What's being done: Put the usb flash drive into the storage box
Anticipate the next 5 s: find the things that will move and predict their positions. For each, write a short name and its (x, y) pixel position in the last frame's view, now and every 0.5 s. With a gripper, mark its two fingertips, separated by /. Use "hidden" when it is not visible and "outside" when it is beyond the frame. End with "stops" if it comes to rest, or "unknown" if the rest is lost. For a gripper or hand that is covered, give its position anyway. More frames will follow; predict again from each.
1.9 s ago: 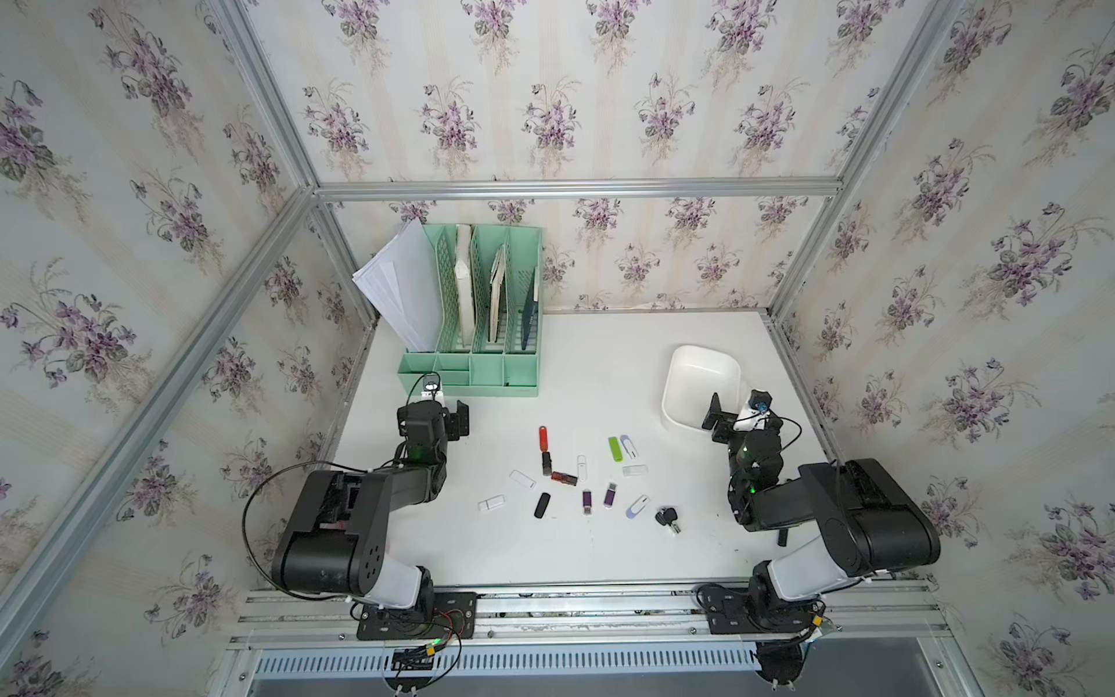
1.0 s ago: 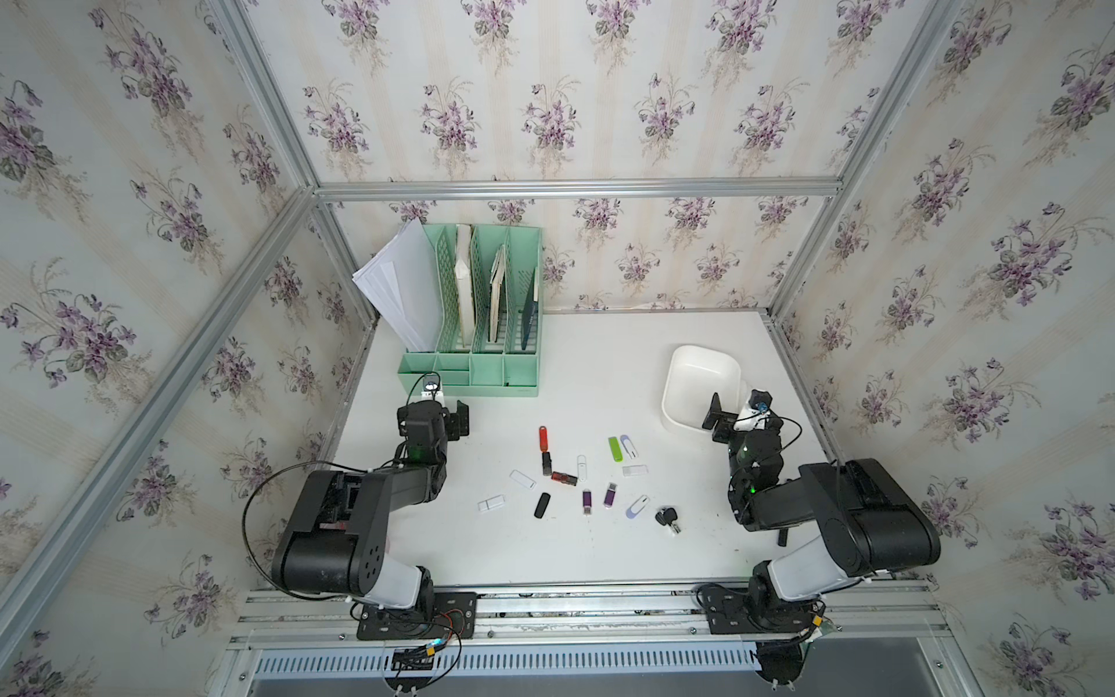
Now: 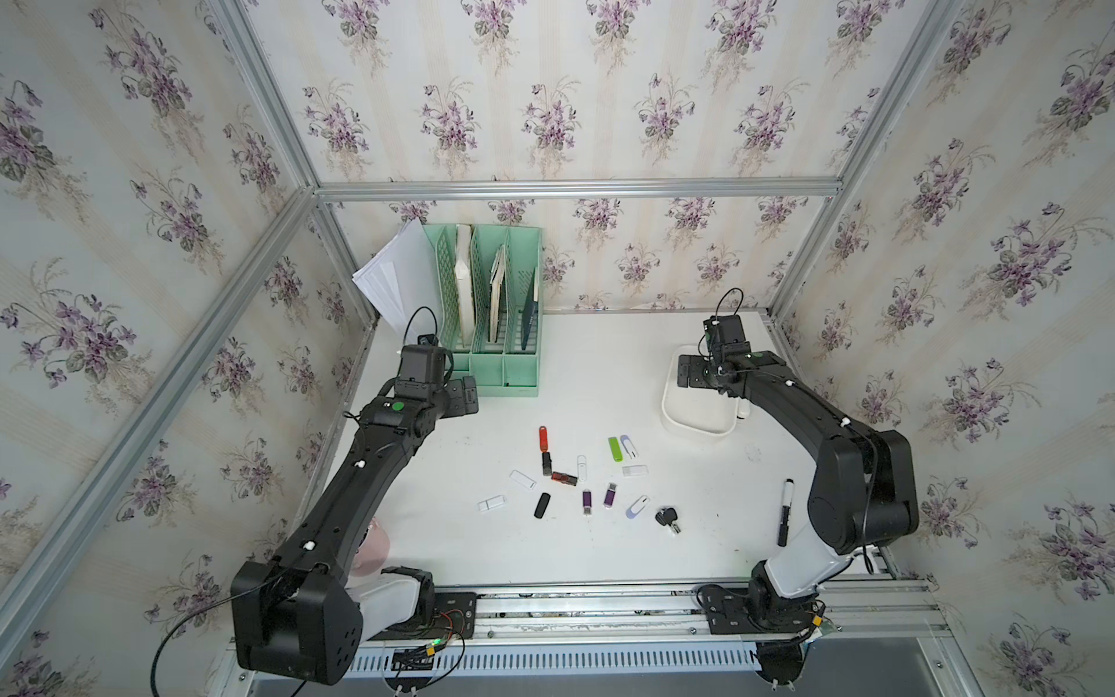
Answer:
white storage box: (700, 394) (699, 394) (660, 387) (622, 380) stops
robot's left gripper: (423, 396)/(469, 390) (430, 406)/(476, 402) (430, 412)/(476, 408) (430, 420)/(476, 416) (440, 444)/(485, 437) (458, 499)/(504, 493) (468, 493)/(511, 492) (470, 495)/(513, 495) (471, 495)/(514, 498) (474, 506)/(515, 508) (484, 509)/(515, 512)
robot's right gripper: (684, 372)/(726, 375) (663, 411)/(703, 408) (605, 397)/(642, 393) (572, 365)/(606, 365) (616, 355)/(656, 352) (632, 429)/(671, 429) (631, 432)/(670, 432) (605, 447)/(644, 442) (604, 456)/(643, 451) stops

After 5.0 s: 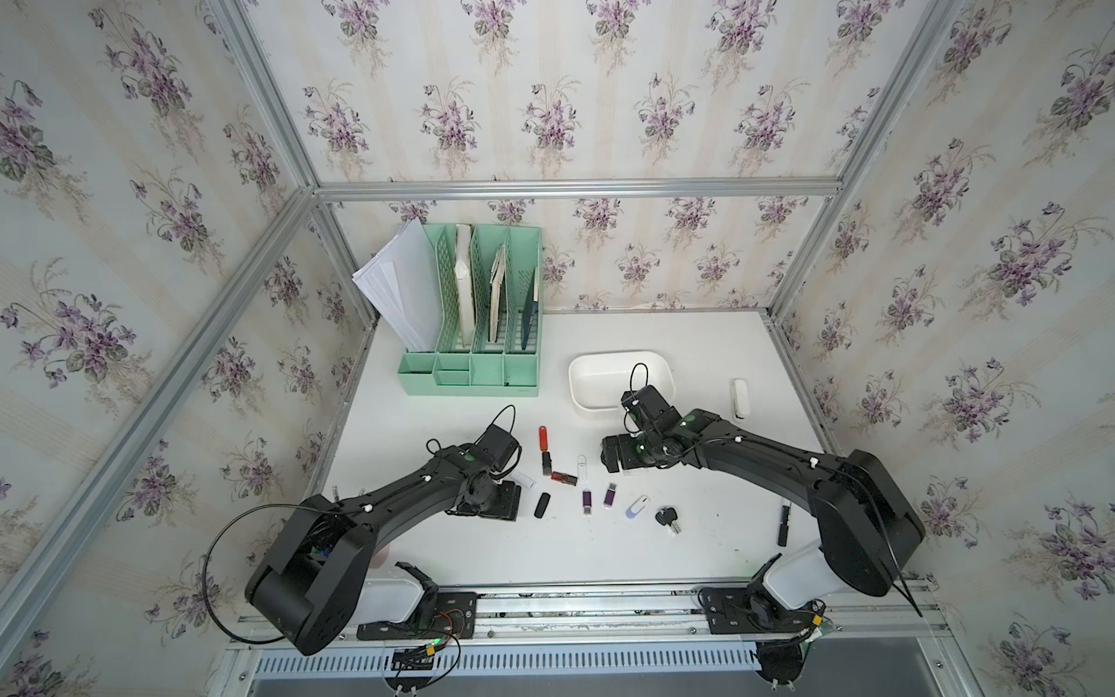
robot's right gripper: (603, 459)/(642, 453) (603, 460)/(642, 455) (604, 462)/(643, 456) (605, 463)/(643, 457) (609, 471)/(647, 462) (605, 471)/(643, 461) (606, 479)/(642, 469) (609, 478)/(639, 470) (622, 475)/(643, 470) stops

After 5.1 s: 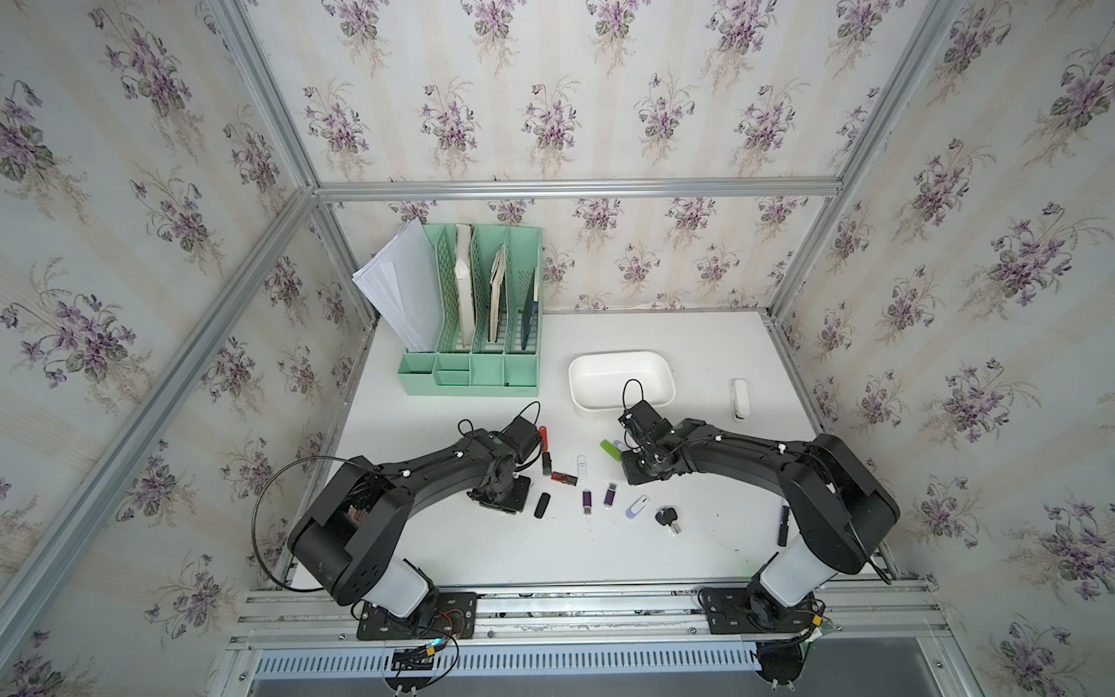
robot's left gripper: (500, 508)/(513, 512) (500, 509)/(512, 512) (500, 509)/(513, 512) (500, 509)/(512, 512) (500, 510)/(512, 512) (506, 492)/(519, 495) (501, 483)/(523, 489) (497, 501)/(520, 506) stops
robot's right gripper: (630, 473)/(638, 471) (625, 433)/(633, 431) (633, 375)/(641, 374) (636, 387)/(643, 385) (634, 382)/(648, 379) (641, 359)/(666, 355) (679, 371)/(707, 371) (679, 377)/(708, 377) (688, 386)/(720, 388) (680, 393)/(712, 395) (668, 399)/(700, 400)

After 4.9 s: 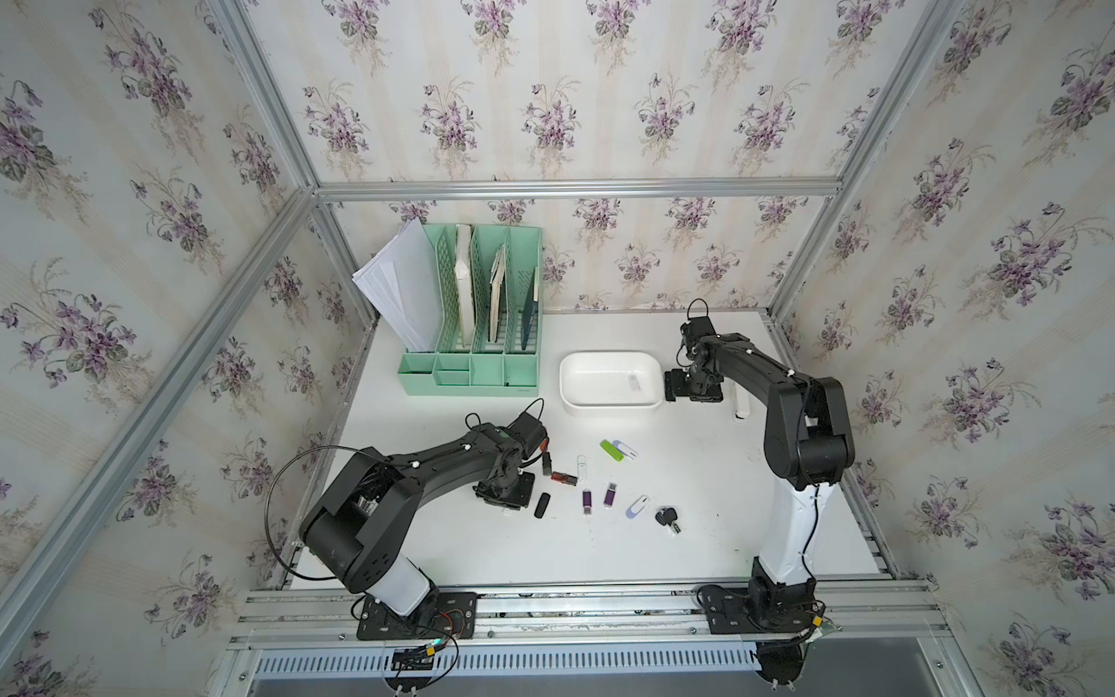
robot's left gripper: (505, 503)/(516, 505) (506, 499)/(515, 501) (526, 446)/(536, 448) (572, 395)/(581, 397) (601, 386)/(609, 388) (582, 386)/(590, 388) (578, 389)/(588, 391) (576, 374)/(596, 378) (521, 421)/(551, 426) (499, 461)/(532, 464) (493, 475)/(527, 477)
robot's right gripper: (668, 398)/(699, 399) (670, 402)/(702, 403) (680, 406)/(713, 411) (675, 391)/(707, 396) (683, 408)/(716, 416) (676, 414)/(709, 422) (672, 424)/(704, 431) (661, 435)/(694, 439) (629, 470)/(661, 465) (630, 462)/(649, 456) (625, 453)/(640, 447)

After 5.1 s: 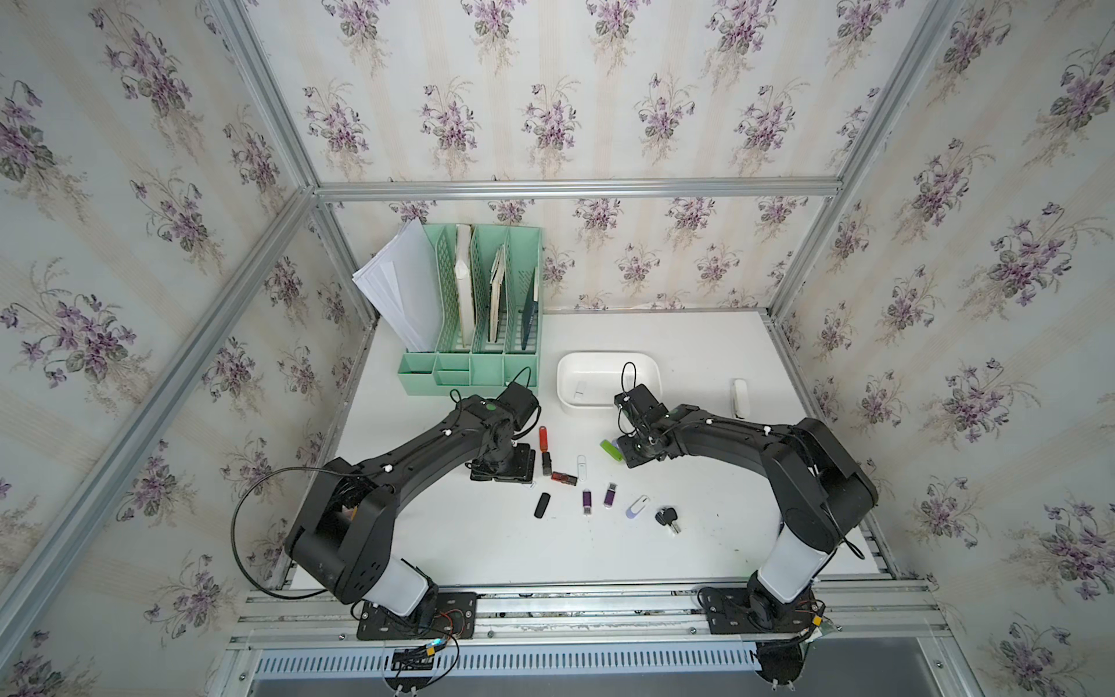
lavender and white usb flash drive: hidden hidden hidden (627, 444) (631, 429) hidden hidden hidden hidden hidden (617, 383)
robot's left gripper: (492, 477)/(526, 479) (491, 481)/(525, 482) (494, 484)/(527, 485) (495, 487)/(529, 487) (499, 486)/(532, 487) (501, 485)/(534, 484) (501, 486)/(535, 485) (503, 478)/(536, 477) (505, 476)/(538, 475) (513, 469)/(544, 470) (515, 471)/(541, 471)
robot's right gripper: (625, 454)/(639, 448) (624, 454)/(635, 449) (625, 453)/(631, 450) (634, 460)/(639, 458) (635, 444)/(641, 442) (630, 389)/(636, 386) (625, 386)/(630, 384) (620, 393)/(625, 391) (616, 395)/(631, 390) (618, 382)/(635, 376) (632, 367)/(651, 362)

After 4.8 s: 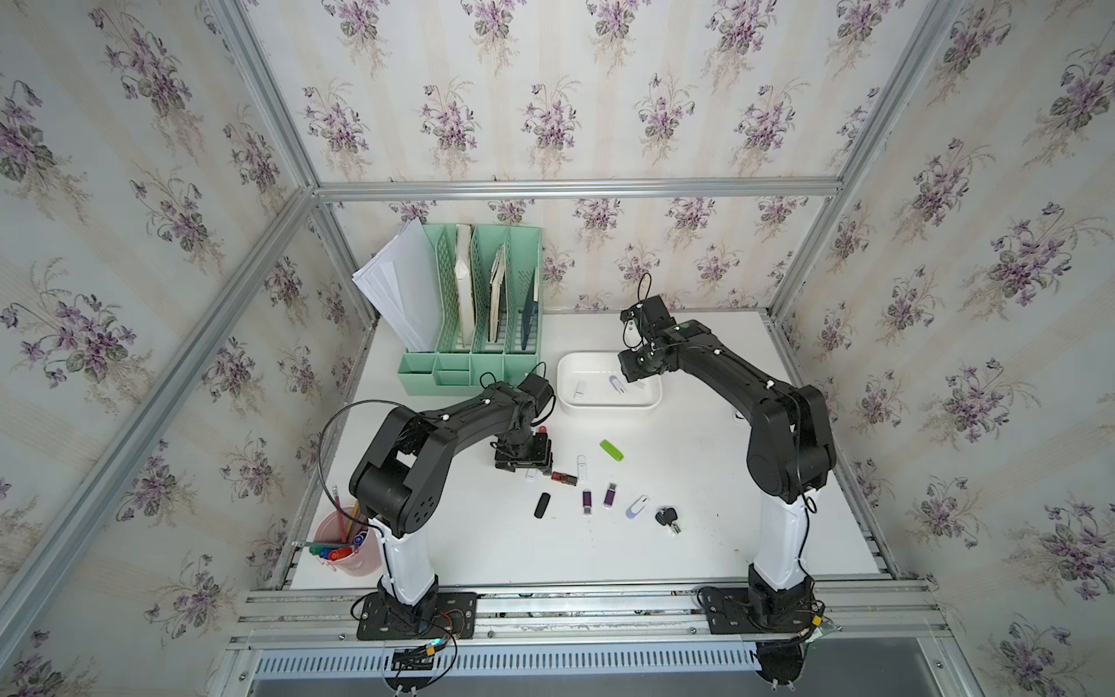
white usb flash drive: (530, 472) (530, 472) (530, 472) (530, 472) hidden hidden hidden hidden hidden (585, 385) (585, 385)
robot's left gripper: (515, 469)/(543, 470) (514, 472)/(540, 473) (521, 471)/(539, 472) (526, 472)/(536, 472) (531, 450)/(540, 451) (550, 407)/(559, 407) (578, 384)/(586, 385) (587, 388)/(595, 388) (583, 390)/(592, 391) (585, 382)/(600, 382) (537, 394)/(564, 394)
robot's right gripper: (623, 371)/(642, 364) (637, 371)/(657, 365) (662, 363)/(685, 360) (672, 372)/(697, 371) (672, 386)/(697, 386) (656, 393)/(680, 392) (670, 406)/(696, 408) (654, 428)/(681, 429) (638, 450)/(665, 448) (628, 459)/(655, 455) (620, 480)/(646, 473)

